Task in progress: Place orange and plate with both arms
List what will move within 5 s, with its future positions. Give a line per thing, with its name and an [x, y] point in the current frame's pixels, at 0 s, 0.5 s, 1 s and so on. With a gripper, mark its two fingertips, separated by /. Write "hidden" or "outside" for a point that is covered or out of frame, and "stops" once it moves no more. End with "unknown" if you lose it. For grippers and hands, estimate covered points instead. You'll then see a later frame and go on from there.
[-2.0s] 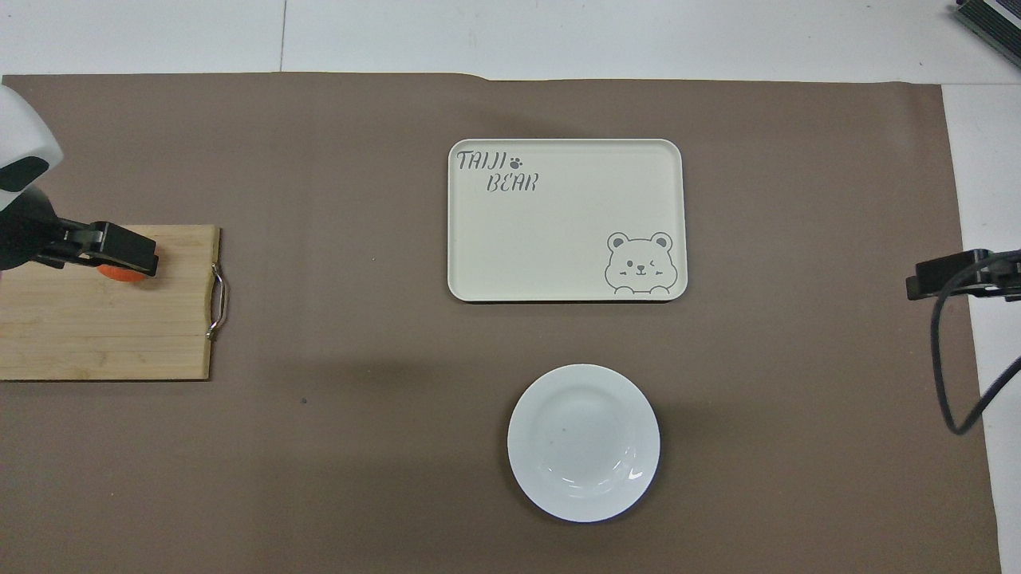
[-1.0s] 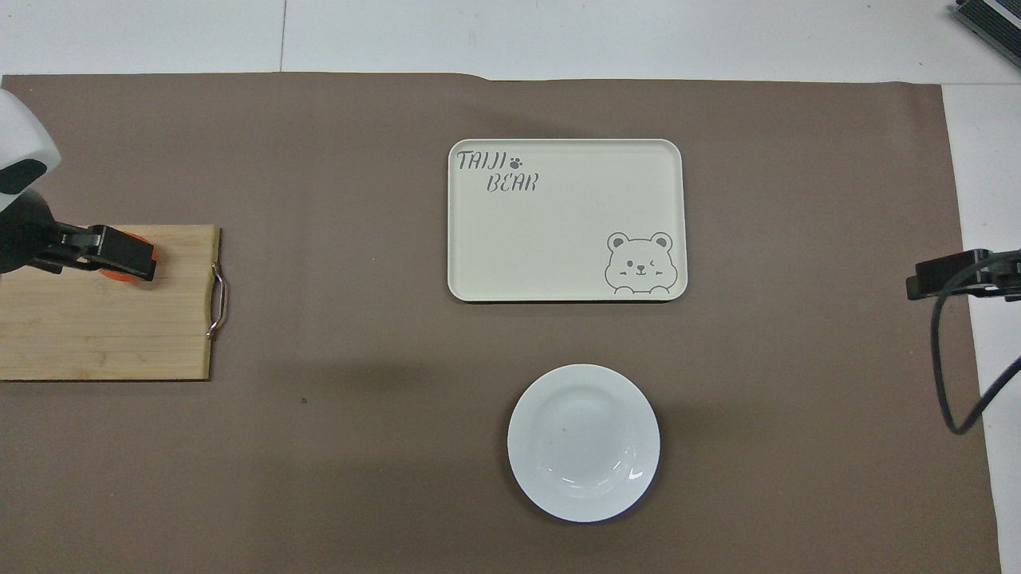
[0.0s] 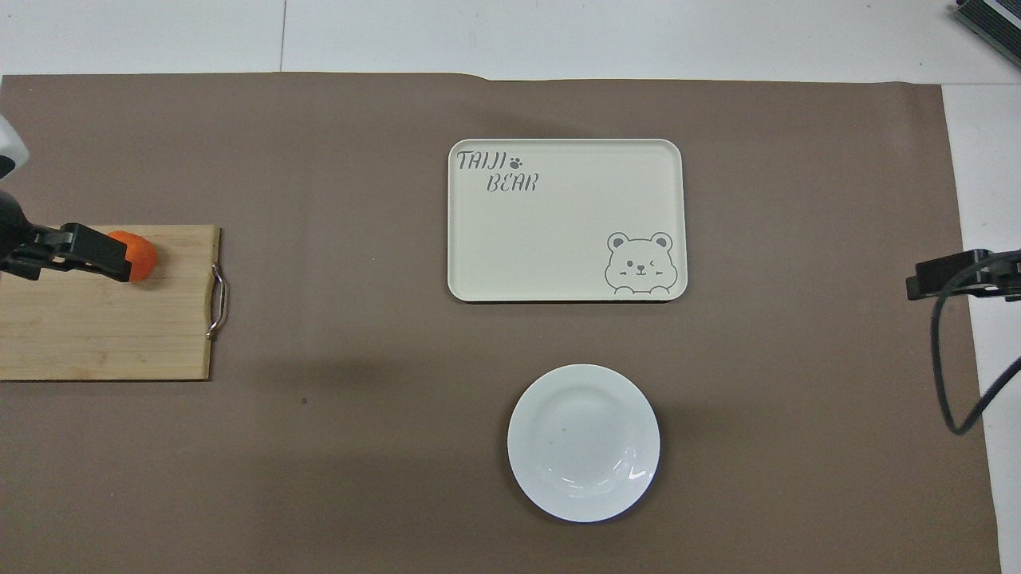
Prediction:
orange: [126, 257] [126, 257] [126, 257] [126, 257] [126, 257] [127, 260] [109, 248] [94, 232] [94, 228] [154, 243] [322, 279]
robot's left gripper: [117, 269]/[33, 268] [90, 249]/[13, 246] [98, 228]/[29, 225] [116, 222]/[53, 216] [145, 240]/[88, 233] [158, 255]/[114, 249] [144, 241]/[98, 235] [128, 222]/[77, 221] [131, 217]/[72, 220] [235, 221]/[174, 228] [383, 262]/[325, 271]

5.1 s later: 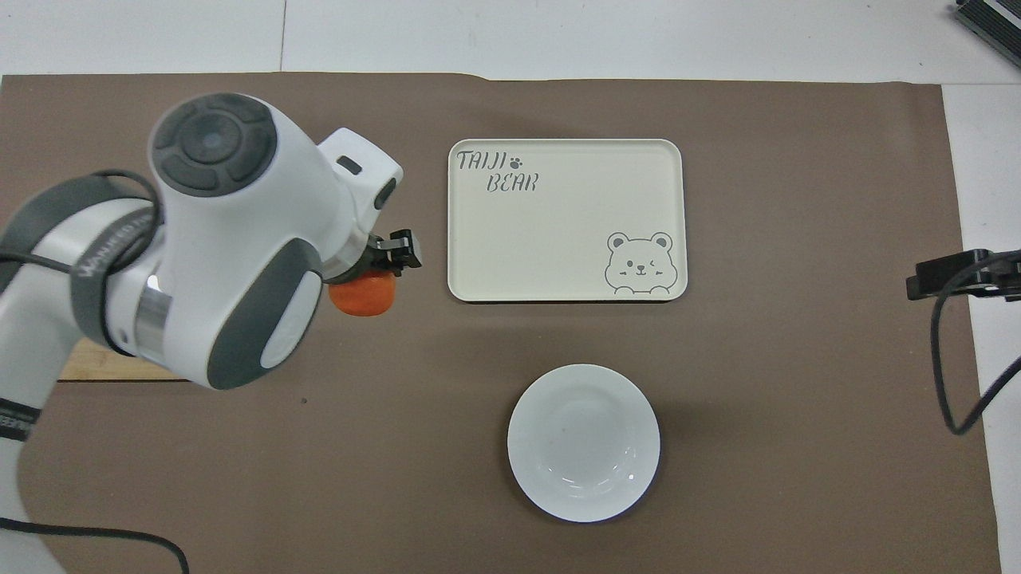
orange: [362, 287] hidden hidden [562, 416] stops
robot's left gripper: [420, 277]/[364, 286] [555, 345]/[506, 356] [589, 404]/[544, 415] [572, 367]/[512, 382] [417, 264]/[356, 273] [282, 225]/[216, 229] [192, 219]/[113, 220] [164, 237]/[81, 238] stops
robot's right gripper: [1007, 291]/[915, 289] [1007, 291]/[915, 289] [1007, 291]/[915, 289] [1007, 291]/[915, 289] [1007, 291]/[915, 289] [1010, 294]/[919, 291] [969, 283]/[887, 284] [813, 309]/[760, 304] [725, 355]/[686, 353] [687, 394]/[656, 396] [658, 411]/[633, 411]

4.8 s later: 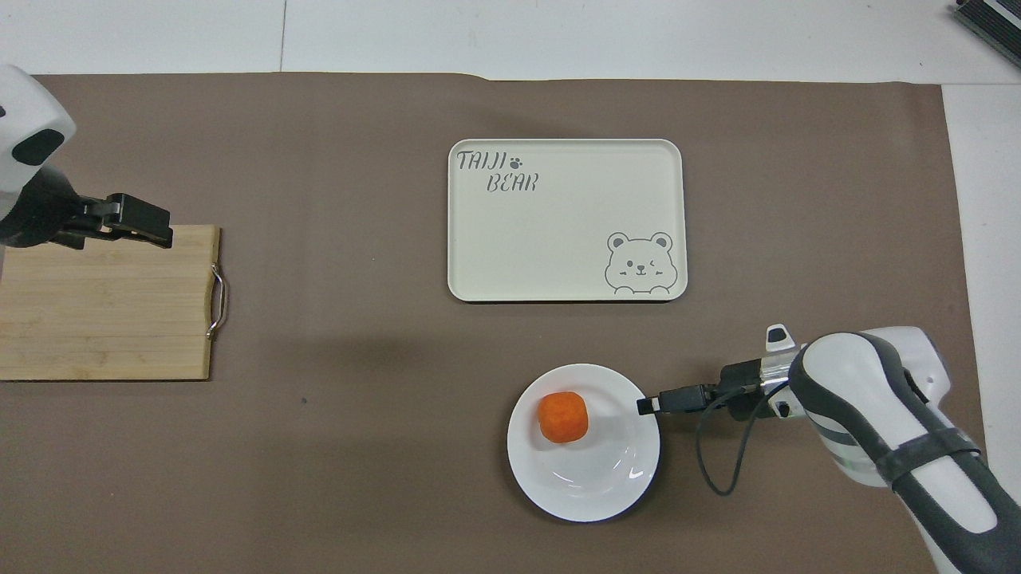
orange: [562, 416] [561, 416] [556, 415] [553, 411] [552, 401] [548, 394] [544, 391] [556, 369] [573, 269] [569, 194] [566, 177]
white round plate: [584, 442] [584, 442] [579, 441] [575, 438] [573, 430] [571, 418] [568, 405] [563, 356] [557, 272] [558, 221] [563, 206]
robot's right gripper: [666, 405]/[640, 406] [652, 424]/[628, 424] [636, 429]/[619, 428] [626, 429]/[625, 429] [623, 415]/[622, 415] [621, 404]/[620, 404] [621, 397]/[620, 398] [617, 358]/[616, 358] [611, 269]/[610, 269] [614, 226]/[613, 225] [614, 208]/[613, 207]

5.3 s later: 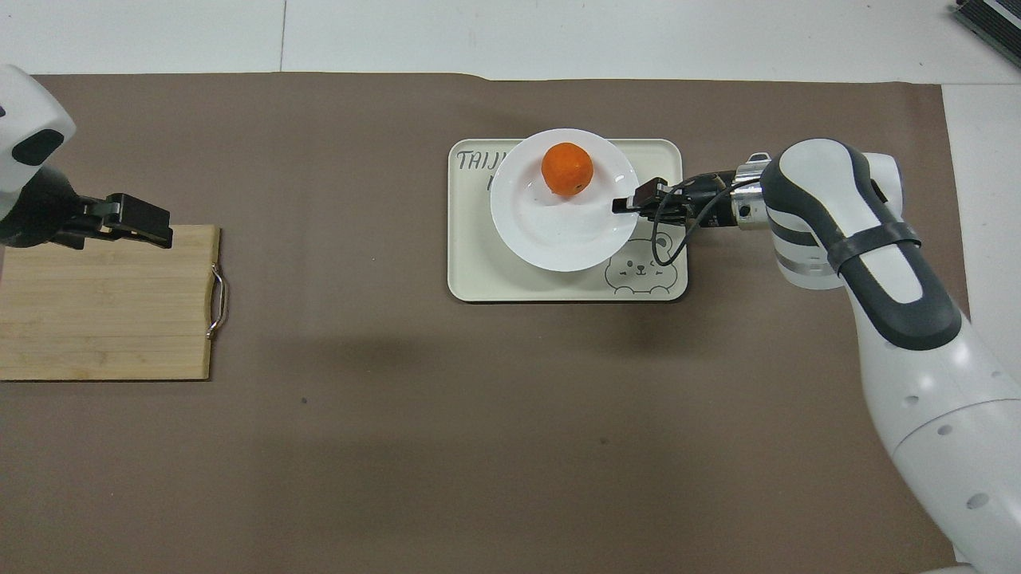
robot's right gripper: [615, 209]/[614, 208] [617, 218]/[616, 217] [619, 219]/[611, 212] [648, 214]/[621, 193] [717, 207]/[676, 192] [818, 211]/[758, 204] [920, 234]/[845, 229] [988, 271]/[902, 266] [985, 283]/[899, 279] [983, 283]/[895, 280] [973, 288]/[885, 287]

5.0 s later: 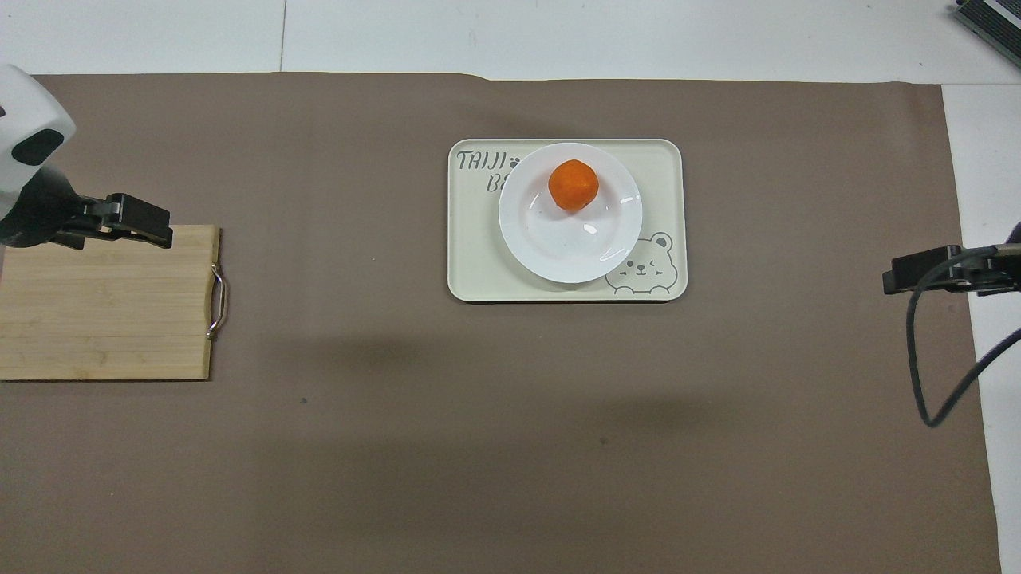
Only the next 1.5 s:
robot's right gripper: [973, 288]/[885, 287] [982, 284]/[893, 284] [985, 287]/[895, 287] [998, 288]/[905, 287]

